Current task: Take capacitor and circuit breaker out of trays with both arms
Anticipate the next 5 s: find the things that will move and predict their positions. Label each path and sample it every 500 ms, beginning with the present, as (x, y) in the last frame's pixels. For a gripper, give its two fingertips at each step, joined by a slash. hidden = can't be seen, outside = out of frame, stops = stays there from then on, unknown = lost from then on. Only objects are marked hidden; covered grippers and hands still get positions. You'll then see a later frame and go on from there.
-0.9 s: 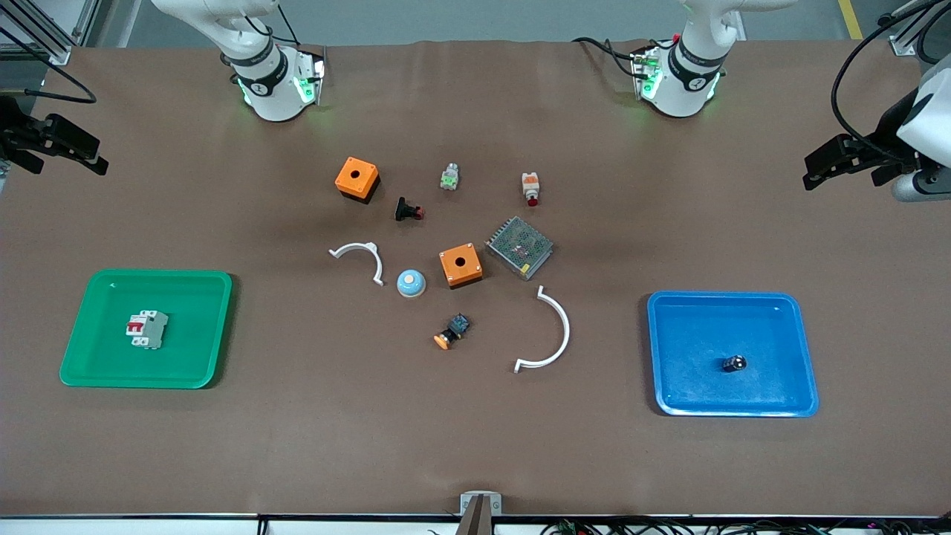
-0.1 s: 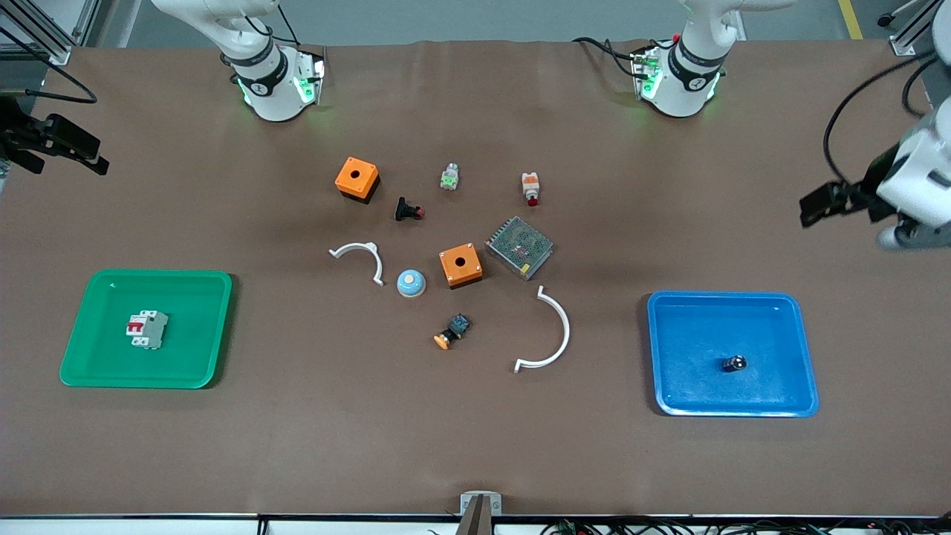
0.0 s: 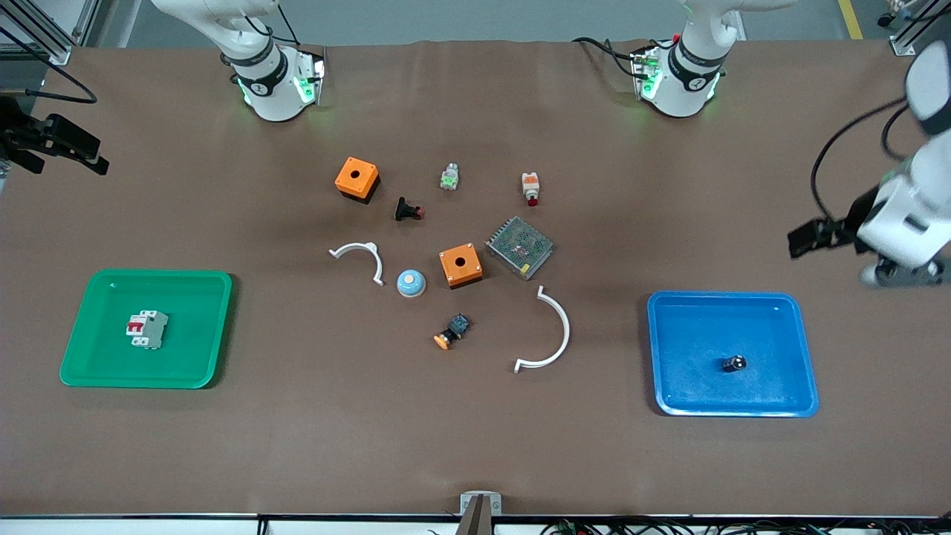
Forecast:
white and red circuit breaker: (146, 328) (146, 328) (146, 328) (146, 328) (146, 328) (149, 328) (157, 326) (165, 325) (195, 324) (257, 325) (315, 325)
small black capacitor: (733, 363) (733, 363) (733, 363) (733, 363) (733, 363) (727, 359) (717, 352) (706, 345) (667, 332) (587, 313) (508, 293)
robot's left gripper: (793, 255)/(853, 251) (749, 348)/(796, 344) (723, 370)/(759, 367) (721, 372)/(750, 369) (726, 371)/(748, 369) (724, 368)/(745, 365) (725, 366)/(740, 364) (728, 363)/(744, 361) (655, 335)/(672, 332) (573, 307)/(588, 301) (519, 295)/(532, 287)
robot's right gripper: (45, 168)/(104, 169) (54, 180)/(111, 181) (64, 262)/(111, 270) (80, 314)/(123, 315) (107, 324)/(148, 323) (124, 330)/(163, 329) (142, 334)/(164, 333) (137, 333)/(154, 331) (211, 327)/(228, 326) (285, 331)/(301, 330) (312, 328)/(329, 328)

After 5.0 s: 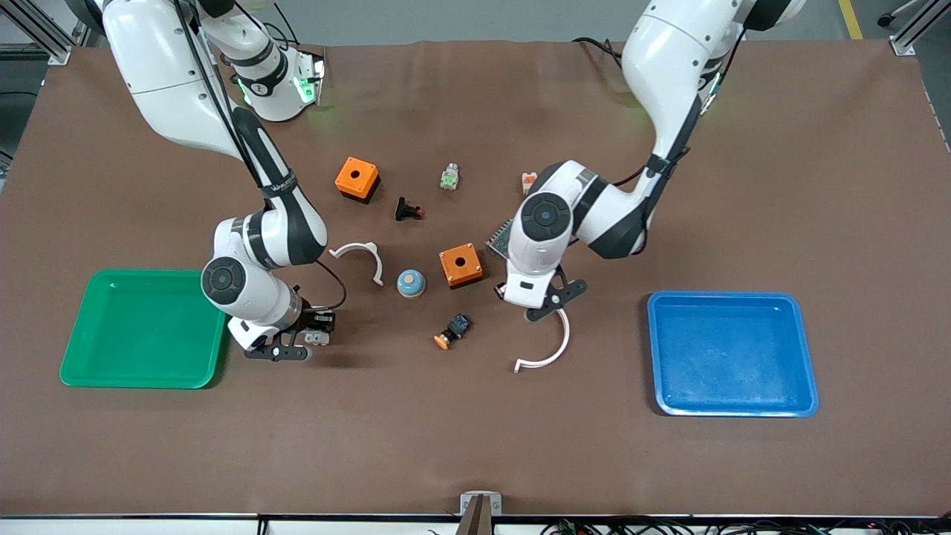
robot's left gripper: (516, 294)/(529, 286) (498, 304)/(510, 297) (496, 310)/(515, 299) (527, 329)/(565, 310) (645, 318)/(693, 300) (753, 257)/(813, 247) (815, 199)/(879, 194) (816, 185)/(880, 179) stops
robot's right gripper: (312, 328)/(328, 329) (311, 330)/(327, 331) (290, 325)/(327, 328) (224, 311)/(268, 315) (125, 276)/(176, 280) (87, 259)/(141, 263) (72, 254)/(128, 258) (40, 213)/(98, 218) (21, 179)/(79, 183) (37, 170)/(97, 172) (41, 167)/(99, 169)

